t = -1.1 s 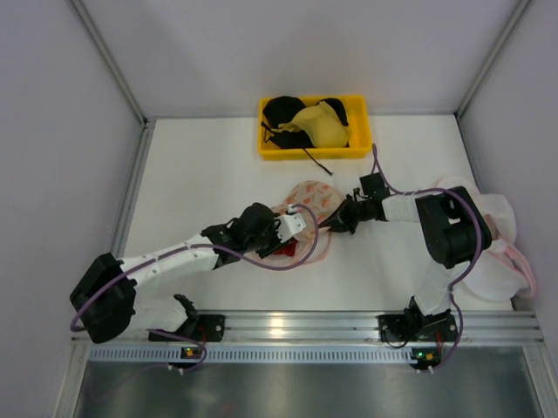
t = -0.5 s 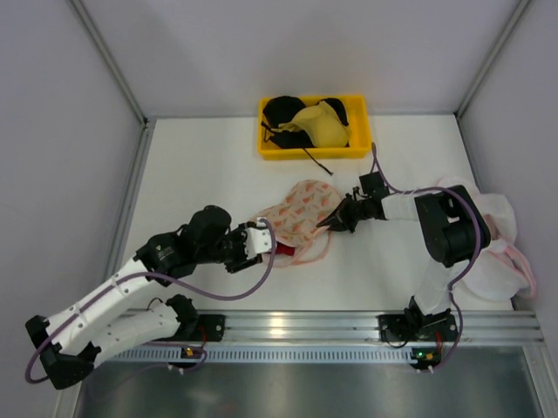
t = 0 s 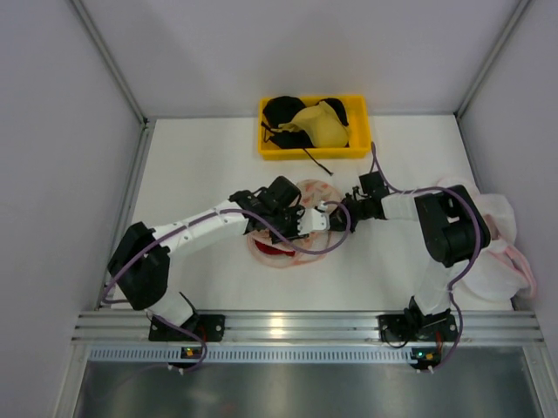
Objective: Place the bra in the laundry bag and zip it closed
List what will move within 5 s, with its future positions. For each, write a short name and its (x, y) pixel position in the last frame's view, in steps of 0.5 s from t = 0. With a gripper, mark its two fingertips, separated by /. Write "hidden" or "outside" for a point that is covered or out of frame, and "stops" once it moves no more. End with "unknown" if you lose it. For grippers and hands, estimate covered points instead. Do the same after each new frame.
pink patterned laundry bag: (296, 225) (296, 223) (295, 220) (295, 219) (295, 219) (298, 219) (299, 218) (298, 214) (297, 210) (288, 213) (277, 222)
robot's left gripper: (291, 233)/(291, 241) (301, 237)/(298, 249) (318, 248)/(310, 259) (316, 241)/(308, 249) (311, 245)/(311, 245) (303, 262)/(303, 262) (300, 268)/(300, 268) (320, 244)/(320, 244) (333, 240)/(333, 240) (308, 272)/(308, 272) (324, 265)/(324, 265)
robot's right gripper: (318, 227)/(319, 228) (318, 226)/(318, 227) (316, 226)/(316, 227) (316, 227)/(316, 228) (317, 227)/(317, 228) (322, 222)/(322, 222) (316, 210)/(327, 224) (323, 211)/(337, 227) (321, 231)/(321, 231) (316, 242)/(317, 242) (315, 215)/(329, 221)

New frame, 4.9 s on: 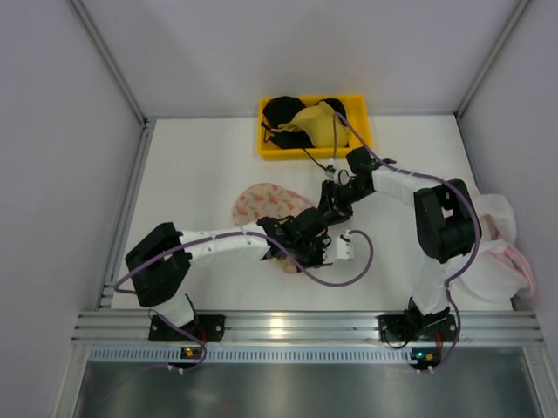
pink patterned laundry bag: (277, 221) (278, 223) (279, 218) (279, 222) (279, 224) (278, 219) (278, 221) (254, 210) (214, 174) (191, 146) (187, 145)
robot's left gripper: (319, 267)/(319, 267) (337, 246)/(337, 246) (324, 257)/(324, 257) (322, 259)/(322, 259) (335, 244)/(335, 244) (320, 252)/(320, 252) (283, 224)/(292, 242) (267, 219)/(277, 232) (198, 179)/(213, 180) (184, 154)/(201, 154) (171, 122)/(199, 124)
robot's right gripper: (314, 223)/(321, 226) (327, 231)/(341, 240) (329, 233)/(329, 233) (320, 219)/(333, 229) (328, 233)/(330, 236) (327, 238)/(327, 238) (321, 232)/(332, 238) (336, 209)/(354, 216) (356, 207)/(377, 212) (364, 211)/(387, 213) (369, 200)/(393, 201)

